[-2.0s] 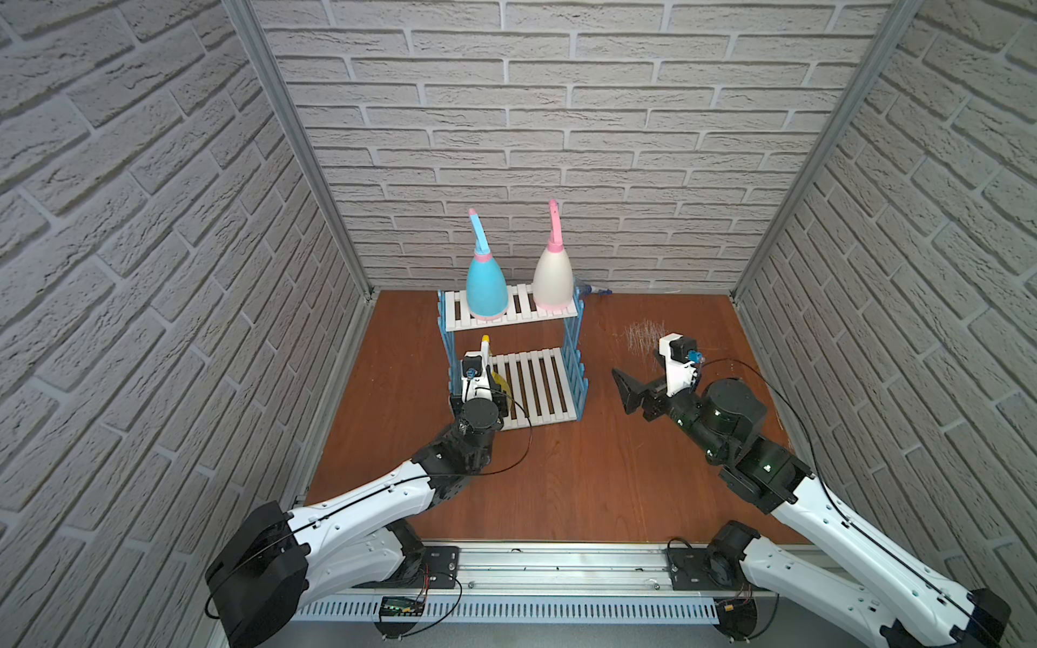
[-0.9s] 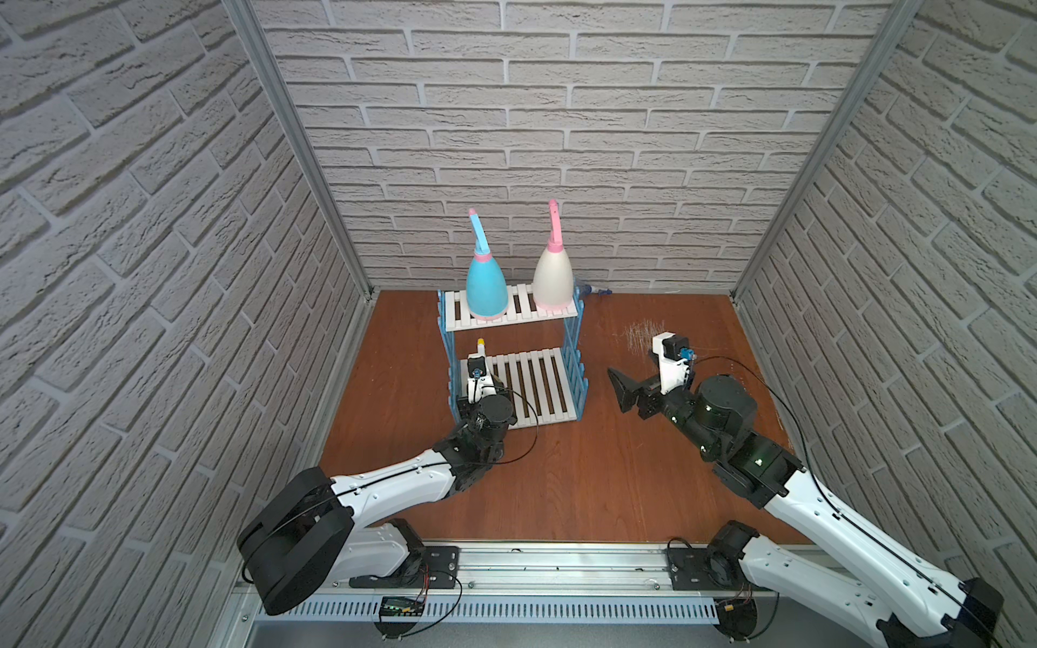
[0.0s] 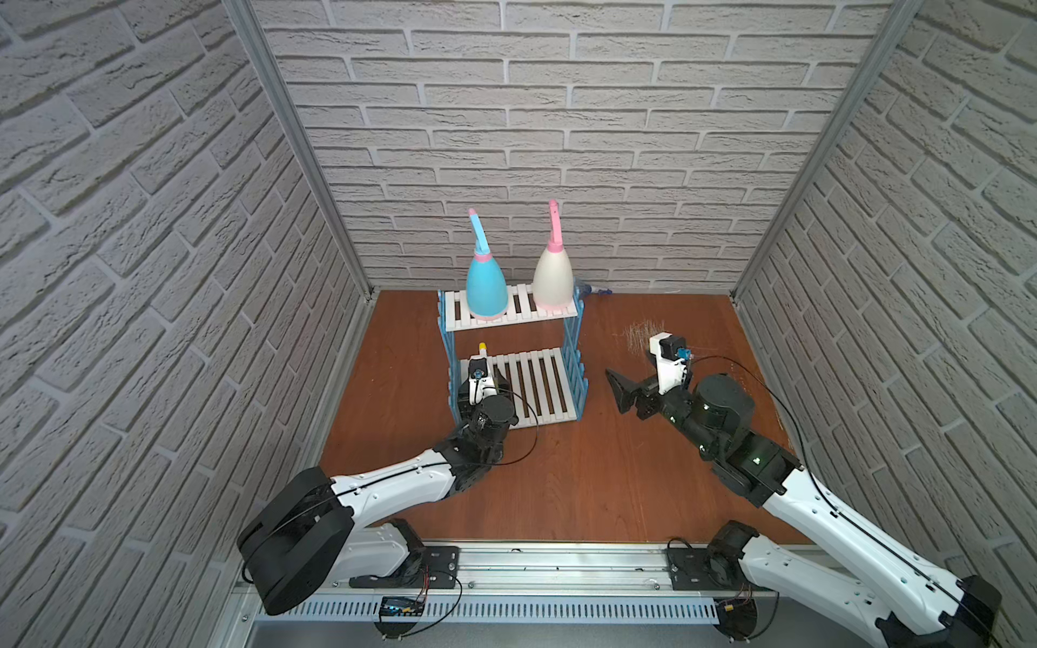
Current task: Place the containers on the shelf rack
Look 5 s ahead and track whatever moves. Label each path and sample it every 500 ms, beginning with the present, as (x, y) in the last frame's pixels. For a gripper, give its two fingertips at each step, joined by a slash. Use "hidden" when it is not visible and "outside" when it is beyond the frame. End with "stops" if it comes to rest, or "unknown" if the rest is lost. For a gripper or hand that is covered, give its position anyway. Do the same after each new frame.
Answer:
clear spray bottle with blue and white trigger: (572, 295) (572, 295) (572, 295) (572, 295) (572, 295) (572, 295) (572, 295) (572, 295) (573, 294) (582, 284) (612, 273)
robot's left gripper: (473, 375)/(497, 371) (460, 373)/(500, 369) (430, 352)/(475, 351) (377, 365)/(422, 356) (388, 380)/(431, 376) stops
robot's right gripper: (607, 369)/(645, 352) (608, 369)/(646, 351) (625, 349)/(664, 340) (653, 307)/(676, 329) (620, 292)/(630, 317) (607, 290)/(610, 309) (601, 284)/(601, 298) (600, 290)/(599, 297) (600, 285)/(599, 288) (607, 283)/(606, 287) (641, 262)/(640, 266)

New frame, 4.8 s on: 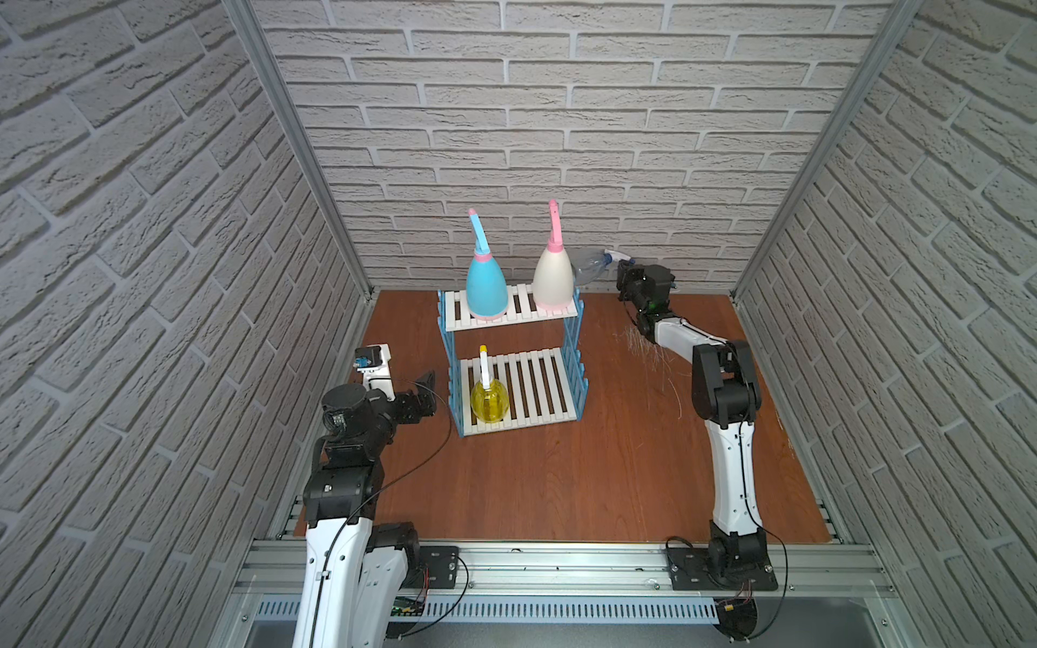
clear spray bottle with blue and white trigger: (593, 269) (642, 278) (650, 319) (632, 370) (604, 404) (602, 408) (602, 408) (599, 405) (588, 399) (569, 396) (554, 392)
robot's left gripper: (389, 376)/(432, 373) (398, 376)/(441, 376) (457, 351)/(494, 364) (521, 346)/(551, 366) (544, 351)/(565, 372) (564, 368)/(571, 380) (567, 374)/(569, 379) (565, 370)/(568, 375) (558, 373)/(562, 377) (540, 391)/(546, 395) (541, 373)/(549, 375)
robot's right gripper: (623, 261)/(621, 264) (678, 266)/(678, 270) (700, 278)/(703, 280) (645, 329)/(646, 327) (603, 364)/(602, 361) (599, 366)/(597, 362) (598, 366)/(597, 362) (597, 369)/(594, 357) (599, 372)/(604, 345) (621, 371)/(646, 342) (633, 379)/(664, 351)

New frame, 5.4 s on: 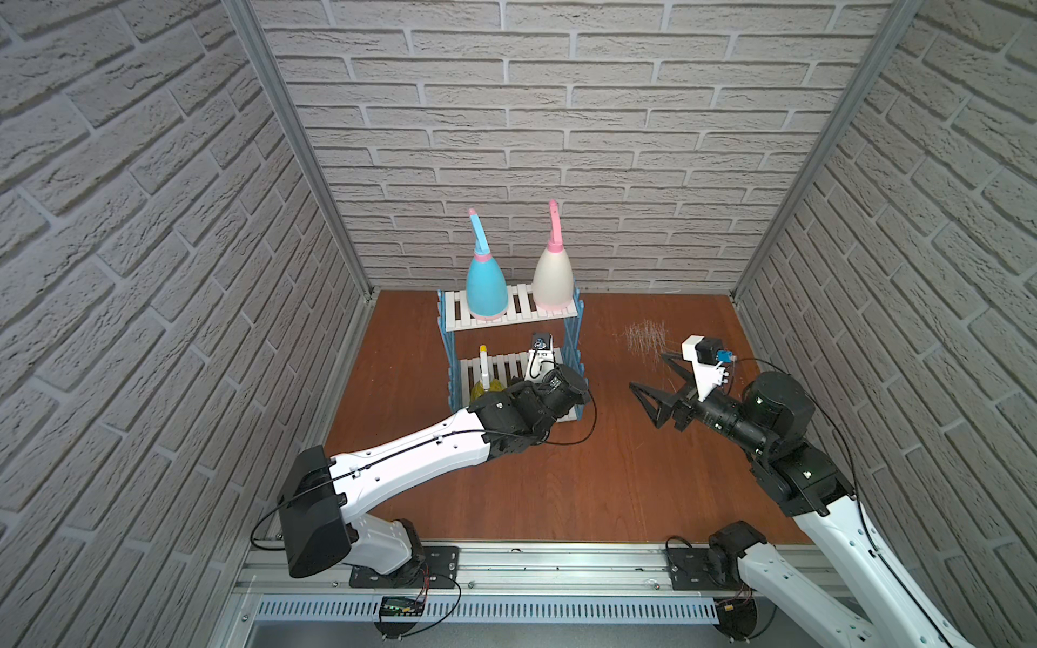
robot's left gripper: (543, 373)/(550, 373) (544, 372)/(551, 372) (543, 370)/(550, 371) (546, 369)/(553, 369) (547, 370)/(554, 370) (544, 370)/(557, 370) (533, 364)/(567, 364) (511, 361)/(556, 371) (424, 355)/(470, 357) (366, 380)/(407, 362) (377, 408)/(414, 391)
robot's right gripper: (630, 383)/(660, 356) (631, 384)/(661, 355) (629, 384)/(659, 355) (629, 384)/(659, 355) (628, 384)/(658, 355) (628, 383)/(657, 355) (628, 383)/(658, 354) (634, 378)/(667, 351) (653, 367)/(694, 352) (685, 352)/(730, 357) (681, 379)/(722, 387)

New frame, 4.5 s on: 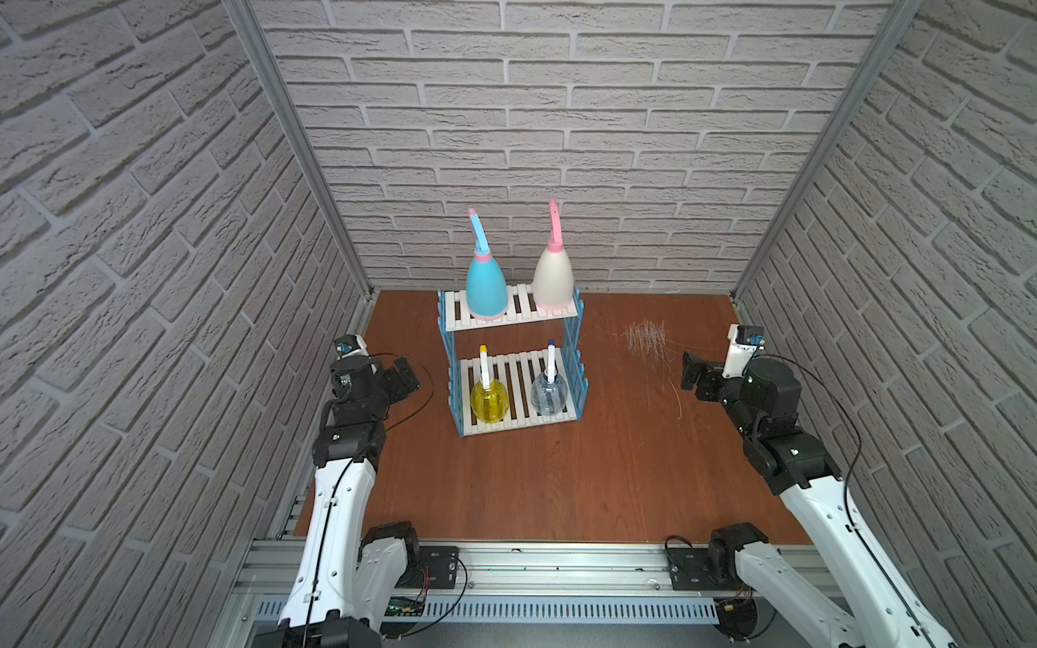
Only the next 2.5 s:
robot's left gripper: (366, 380)/(407, 362) (376, 408)/(414, 391) (398, 389)/(434, 382) stops
robot's right gripper: (685, 352)/(730, 357) (681, 379)/(722, 387) (678, 374)/(717, 381) (677, 378)/(714, 386) (666, 375)/(702, 378) (665, 376)/(701, 378)

